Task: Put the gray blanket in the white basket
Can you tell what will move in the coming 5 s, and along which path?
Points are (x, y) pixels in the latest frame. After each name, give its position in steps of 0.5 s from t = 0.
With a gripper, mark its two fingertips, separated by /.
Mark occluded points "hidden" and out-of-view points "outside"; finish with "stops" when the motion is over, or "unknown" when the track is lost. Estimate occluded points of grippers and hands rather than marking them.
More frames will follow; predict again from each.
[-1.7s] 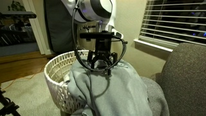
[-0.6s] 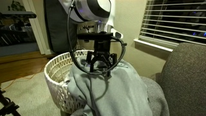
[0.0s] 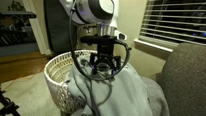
black robot gripper: (95, 74)/(113, 79) (94, 74)/(112, 79) (94, 74)/(112, 79) (94, 73)/(111, 79) (89, 65)/(106, 70) (86, 63)/(104, 69) (86, 66)/(104, 71) (86, 69)/(102, 75) (87, 72)/(102, 79) (87, 76)/(102, 83) (90, 78)/(101, 85)

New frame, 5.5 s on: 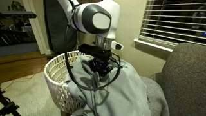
gray blanket: (109, 91) (109, 89) (108, 88) (104, 84) (100, 80) (97, 77) (94, 74) (92, 71) (91, 70) (92, 73) (93, 77)
black robot gripper: (95, 76)/(98, 78) (93, 71)/(96, 73) (90, 64)/(93, 65) (85, 55)/(88, 56) (79, 48)/(82, 49) (74, 42)/(77, 43) (69, 38)/(72, 39) (65, 37)/(69, 38) (62, 37)/(66, 38) (61, 37)/(68, 39) (60, 38)/(69, 39)

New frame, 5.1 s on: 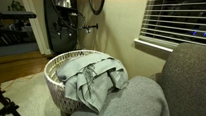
black robot gripper: (60, 38)/(70, 39) (67, 39)/(81, 40) (73, 44)/(89, 45) (78, 52)/(95, 52) (84, 56)/(100, 59) (89, 61)/(105, 66) (90, 63)/(104, 69) (89, 65)/(103, 73) (88, 67)/(101, 75) (88, 68)/(99, 78) (88, 71)/(97, 80)

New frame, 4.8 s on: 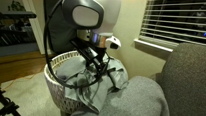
gray blanket: (94, 77) (94, 77) (94, 76) (94, 74) (94, 73) (93, 72) (93, 71) (91, 71) (87, 70) (86, 69) (84, 68)
black robot gripper: (87, 70)/(98, 80) (89, 73)/(96, 80) (94, 72)/(96, 74) (97, 62)/(99, 64) (95, 53)/(98, 55) (90, 47)/(92, 49) (83, 46)/(86, 47) (76, 46)/(78, 48) (68, 46)/(70, 47) (69, 46)/(72, 47) (70, 45)/(72, 46)

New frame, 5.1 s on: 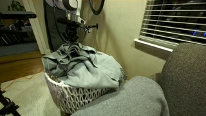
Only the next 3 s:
black robot gripper: (70, 45)/(72, 46) (69, 45)/(72, 45) (69, 44)/(71, 45) (70, 46)/(73, 47) (72, 48)/(75, 49) (72, 49)/(78, 51) (72, 50)/(81, 52)

